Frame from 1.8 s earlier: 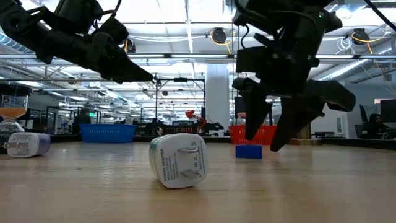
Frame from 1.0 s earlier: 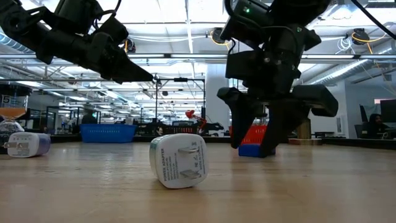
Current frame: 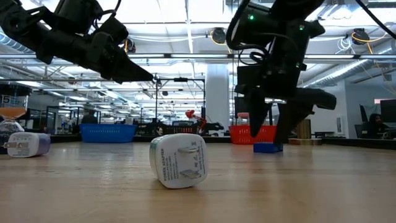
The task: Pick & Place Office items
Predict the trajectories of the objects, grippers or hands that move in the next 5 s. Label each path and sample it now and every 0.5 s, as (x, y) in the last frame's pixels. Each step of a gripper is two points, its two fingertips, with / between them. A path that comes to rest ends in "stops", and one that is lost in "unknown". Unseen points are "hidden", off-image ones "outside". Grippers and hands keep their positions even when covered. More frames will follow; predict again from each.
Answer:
blue block: (268, 147) (266, 145) (214, 117) (187, 111) (191, 121) (184, 125) hidden hidden hidden hidden hidden
robot's left gripper: (154, 77)/(153, 77) (154, 77)/(153, 77) (154, 77)/(153, 77) (154, 78)/(153, 77) (154, 77)/(153, 77) (154, 78)/(153, 77) (156, 71)/(156, 70) (157, 65)/(157, 65) (148, 67)/(148, 67) (148, 61)/(148, 60) (149, 59)/(149, 58)
robot's right gripper: (277, 144)/(256, 136) (280, 153)/(264, 148) (203, 108)/(204, 106) (181, 101)/(185, 100) (184, 112)/(189, 111) (183, 111)/(189, 110) (195, 88)/(197, 88) (233, 74)/(233, 74) (243, 62)/(243, 62) (298, 69)/(298, 69) outside

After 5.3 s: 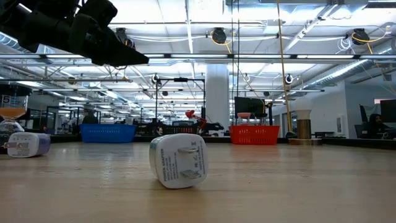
black-capped hourglass with white sand: hidden hidden hidden hidden (308, 92) (294, 108) (281, 123) (278, 127) stops
robot's left gripper: (149, 59)/(149, 59) (149, 58)/(149, 58) (149, 58)/(149, 58) (150, 60)/(150, 60) (152, 65)/(152, 64) (152, 65)/(152, 64) (152, 65)/(152, 65) (152, 65)/(152, 65) (155, 65)/(155, 65) (161, 66)/(161, 65) (167, 78)/(167, 78)
robot's right gripper: outside outside outside outside (311, 84)/(312, 83) (285, 118)/(284, 115) (277, 122)/(276, 119) (274, 109)/(275, 106) (273, 82)/(277, 81) (273, 83)/(274, 83) (273, 92)/(282, 95)

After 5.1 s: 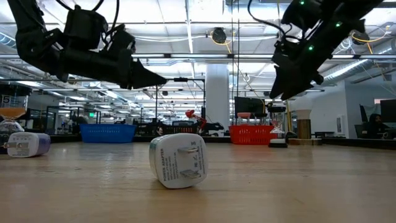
black-capped hourglass with white sand: (277, 127) (277, 127) (277, 127) (273, 124) (269, 121) (266, 120) (265, 125) (267, 126) stops
robot's left gripper: (167, 80)/(167, 80) (167, 79)/(167, 79) (167, 80)/(167, 80) (167, 80)/(167, 80) (167, 80)/(167, 80) (167, 81)/(167, 80) (167, 81)/(167, 80) (167, 80)/(167, 80) (167, 81)/(167, 80) (160, 80)/(161, 80) (129, 61)/(129, 60)
robot's right gripper: (272, 94)/(282, 96) (269, 107)/(283, 107) (269, 114)/(277, 113) (264, 87)/(273, 88) (260, 98)/(268, 98) (259, 108)/(268, 108) (259, 114)/(268, 113) (258, 113)/(268, 112) (254, 91)/(264, 91) (254, 83)/(254, 83) (245, 70)/(245, 70)

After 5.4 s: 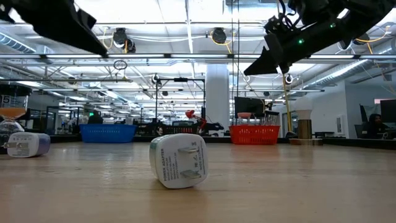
purple and white power adapter: (28, 144) (28, 144) (28, 144) (29, 144) (31, 144) (34, 144) (38, 144) (38, 144) (38, 144) (52, 139) (121, 115)
robot's left gripper: (106, 52)/(106, 52) (64, 75)/(43, 73) (42, 117)/outside (53, 131)/outside (47, 135)/(0, 150) (44, 136)/(8, 147) (49, 135)/(17, 147) (49, 131)/(27, 139) (56, 129)/(13, 142) (48, 141)/(15, 150) (109, 117)/(98, 124)

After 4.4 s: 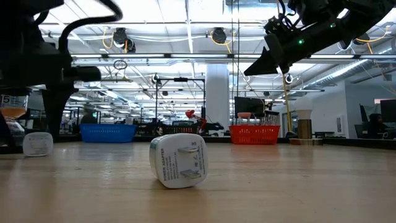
purple and white power adapter: (38, 144) (107, 120) (170, 106) (199, 127) (220, 142) (220, 142) (220, 142) (197, 118) (169, 88) (143, 89) (122, 110)
robot's left gripper: (50, 140)/(9, 151) (83, 128)/(68, 136) (171, 97)/(171, 96) (213, 130)/(216, 130) (216, 145)/(220, 147) (194, 118)/(199, 117) (218, 123)/(226, 125) (224, 137)/(228, 141) (193, 94)/(197, 95) (127, 87)/(134, 87) (123, 111)/(129, 111)

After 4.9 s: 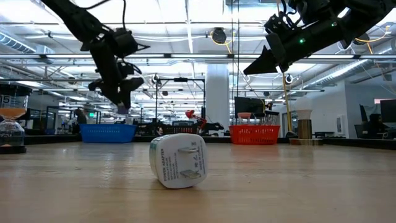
purple and white power adapter: (123, 108) (119, 121) (115, 121) (118, 122) (118, 128) hidden hidden hidden hidden hidden hidden
robot's left gripper: (124, 108)/(130, 108) (121, 122)/(127, 122) (116, 122)/(123, 123) (121, 121)/(128, 121) (120, 128)/(126, 128) (121, 128)/(128, 128) (119, 129)/(128, 129) (120, 113)/(128, 113) (130, 88)/(131, 88) (133, 83)/(133, 83) (108, 60)/(107, 59)
robot's right gripper: (245, 69)/(245, 69) (245, 70)/(245, 70) (245, 70)/(245, 70) (245, 70)/(245, 70) (245, 70)/(245, 70) (245, 70)/(245, 70) (245, 70)/(245, 70) (245, 70)/(245, 70) (245, 69)/(245, 69) (237, 68)/(237, 68) (242, 82)/(242, 82)

